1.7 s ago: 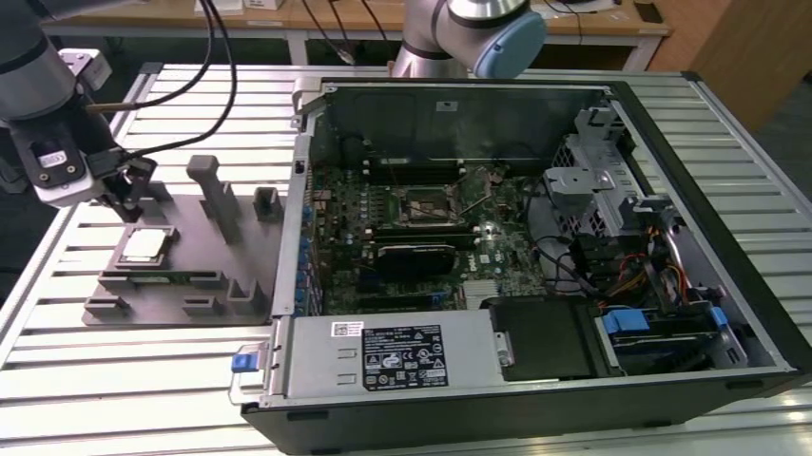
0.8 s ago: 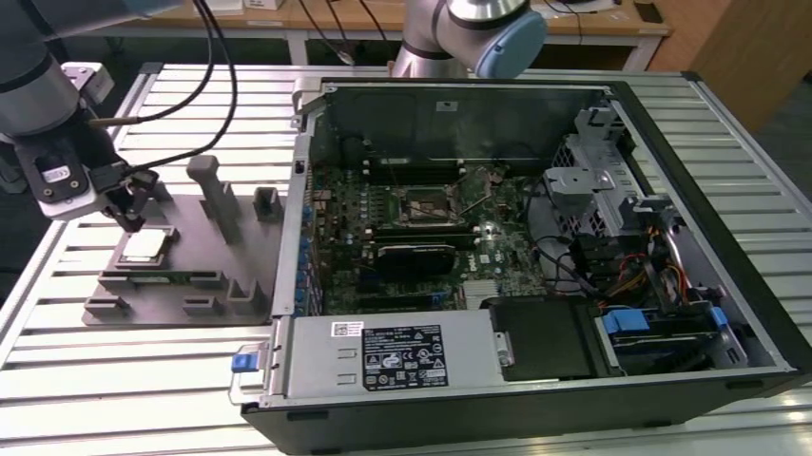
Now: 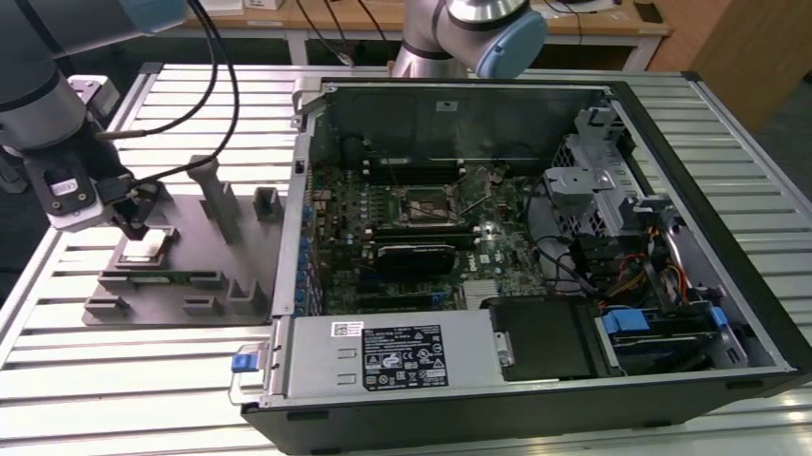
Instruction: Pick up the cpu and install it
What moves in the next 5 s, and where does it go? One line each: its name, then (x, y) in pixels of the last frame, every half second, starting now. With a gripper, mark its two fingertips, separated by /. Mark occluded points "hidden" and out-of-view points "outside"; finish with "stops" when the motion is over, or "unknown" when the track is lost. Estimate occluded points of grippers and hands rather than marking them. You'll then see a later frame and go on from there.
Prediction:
gripper: (145, 237)/(144, 237) (147, 241)/(147, 241) (149, 243)/(148, 243) (149, 243)/(148, 243) (156, 243)/(141, 243) (164, 243)/(132, 242) (168, 242)/(127, 241) (172, 244)/(126, 243) stops

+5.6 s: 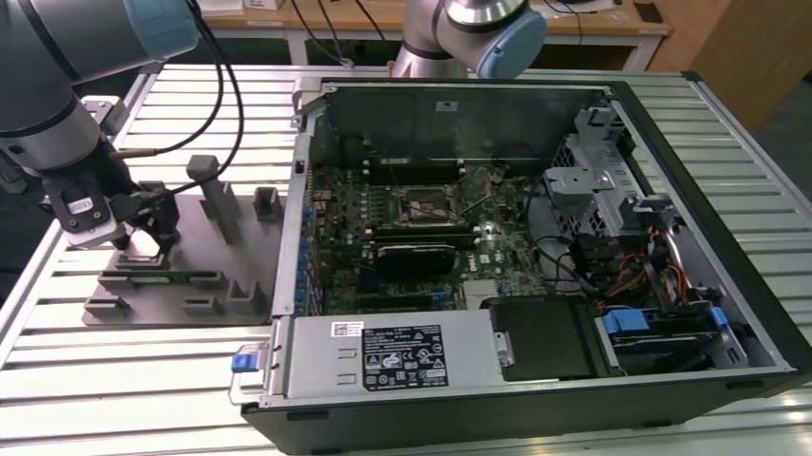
silver square CPU: (145, 244) (145, 244) (145, 244) (145, 244) (145, 244) (143, 242) (141, 239) (138, 237) (136, 234) (134, 231) (132, 228)
gripper: (171, 247)/(132, 246) (171, 247)/(132, 246) (171, 248)/(133, 246) (169, 248)/(136, 247) (169, 248)/(135, 247) (167, 246)/(134, 245) (166, 244)/(132, 243) (164, 242)/(130, 240) (162, 239)/(128, 238) stops

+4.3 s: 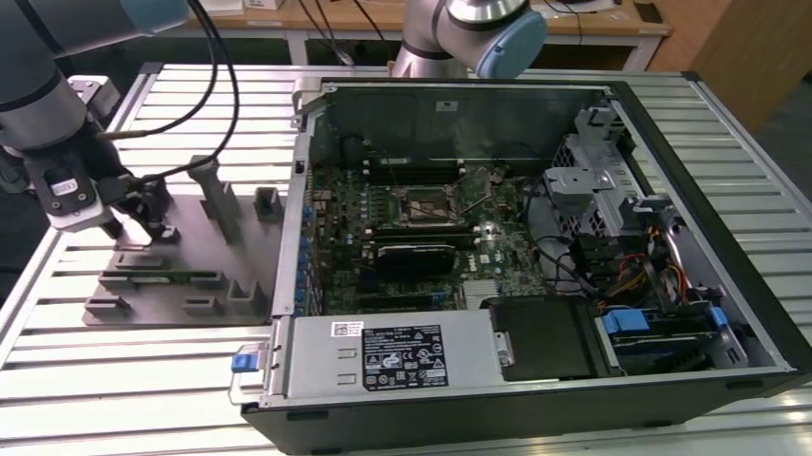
silver square CPU: (134, 232) (133, 229) (131, 227) (129, 224) (127, 222) (125, 220) (123, 218) (120, 215) (118, 213) (116, 210) (113, 207)
gripper: (161, 237)/(127, 236) (160, 236)/(125, 235) (158, 233)/(123, 232) (156, 230)/(121, 229) (155, 228)/(119, 227) (153, 226)/(117, 225) (152, 224)/(116, 223) (150, 221)/(114, 220) (148, 219)/(111, 217) (146, 216)/(109, 215) (144, 213)/(107, 212)

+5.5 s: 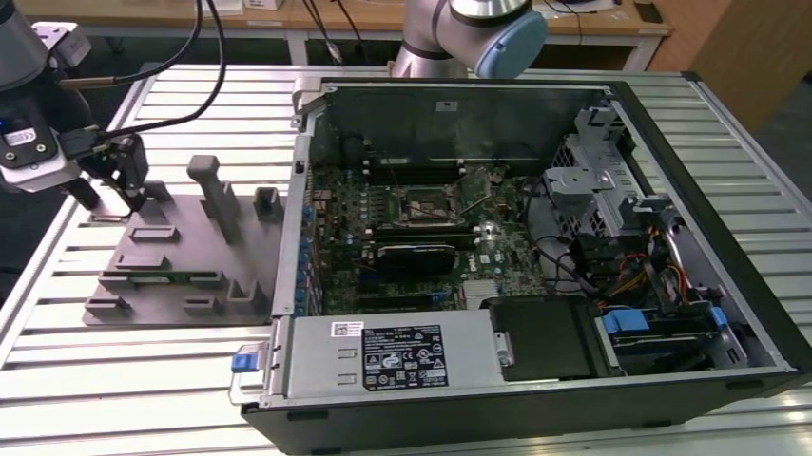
silver square CPU: (110, 204) (109, 201) (107, 198) (104, 194) (102, 192) (100, 189) (98, 187) (96, 184) (94, 182) stops
gripper: (142, 210)/(105, 209) (140, 208)/(102, 206) (138, 205)/(100, 203) (136, 202)/(97, 200) (134, 199)/(95, 197) (132, 196)/(93, 195) (131, 194)/(91, 192) (129, 191)/(89, 190) (127, 189)/(87, 187) stops

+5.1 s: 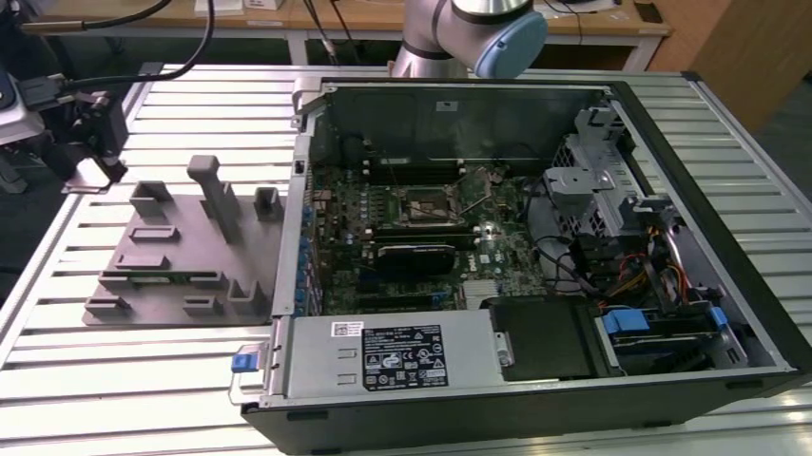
silver square CPU: (90, 176) (87, 172) (83, 168) (80, 163) (77, 159) (73, 154) (69, 150) (65, 146) (60, 140) (56, 135) (52, 130)
gripper: (124, 184)/(83, 182) (122, 181)/(80, 179) (119, 177)/(77, 175) (116, 173)/(74, 171) (113, 168)/(70, 167) (110, 165)/(67, 163) (107, 160)/(64, 159) (104, 156)/(60, 154) (101, 151)/(56, 149) (97, 146)/(52, 144) (94, 141)/(49, 139)

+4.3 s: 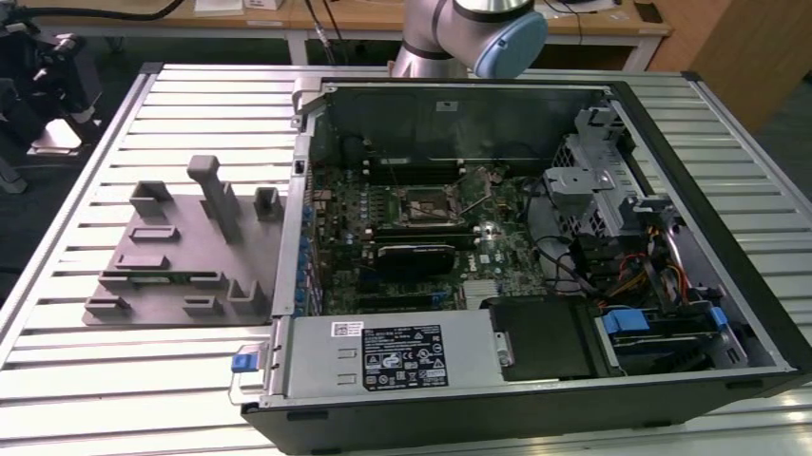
silver square CPU: (57, 137) (53, 132) (50, 127) (46, 122) (42, 117) (38, 112) (34, 108) (37, 107) (39, 106) (52, 106) (65, 106)
gripper: (99, 148)/(54, 146) (95, 143)/(50, 141) (92, 139)/(47, 137) (89, 134)/(43, 132) (86, 130)/(39, 128) (83, 125)/(35, 123) (80, 121)/(32, 119) (79, 120)/(31, 118) (84, 120)/(36, 118) (94, 120)/(46, 118) (105, 120)/(57, 118)

